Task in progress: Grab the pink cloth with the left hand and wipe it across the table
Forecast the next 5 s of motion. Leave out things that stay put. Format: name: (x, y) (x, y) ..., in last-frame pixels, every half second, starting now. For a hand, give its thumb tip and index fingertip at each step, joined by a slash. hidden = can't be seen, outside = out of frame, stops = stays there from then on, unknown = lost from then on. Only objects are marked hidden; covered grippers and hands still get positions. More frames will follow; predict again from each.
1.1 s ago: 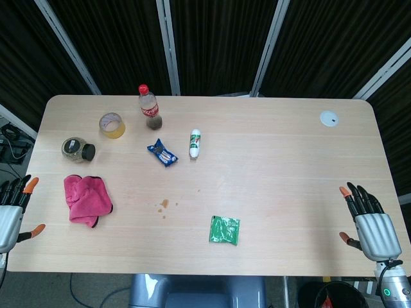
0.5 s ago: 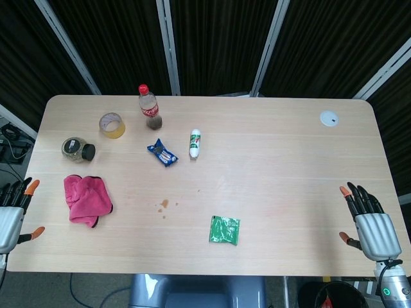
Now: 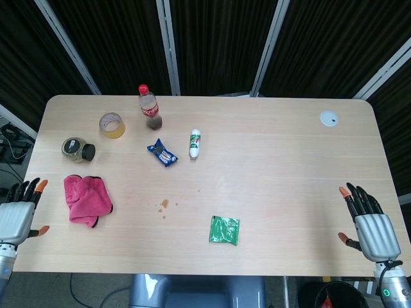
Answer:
pink cloth: (87, 200) (87, 200) (88, 200) (91, 200) (98, 200) (118, 198) (152, 205) (180, 219) (162, 206) (140, 194) (172, 204)
left hand: (49, 227)/(47, 180) (59, 223)/(63, 180) (66, 219)/(73, 178) (72, 212)/(80, 175) (81, 205)/(84, 188) (103, 200)/(104, 187) (138, 207)/(140, 194) (167, 221)/(170, 208) (147, 204)/(149, 192) (123, 195)/(124, 183) (161, 206)/(161, 193)
right hand: (339, 234)/(340, 187) (337, 234)/(338, 188) (336, 233)/(338, 187) (336, 232)/(338, 185) (336, 232)/(338, 185) (336, 232)/(339, 185) (338, 230)/(343, 184) (342, 224)/(356, 179) stops

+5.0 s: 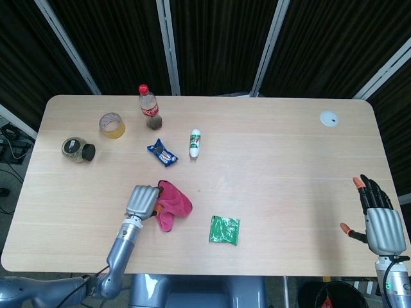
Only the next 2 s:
pink cloth: (172, 204) (183, 207) (142, 182) (114, 180) (113, 188)
left hand: (161, 206)/(161, 193) (168, 207)/(170, 193) (128, 183)/(128, 169) (101, 180)/(102, 160) (99, 190)/(104, 153)

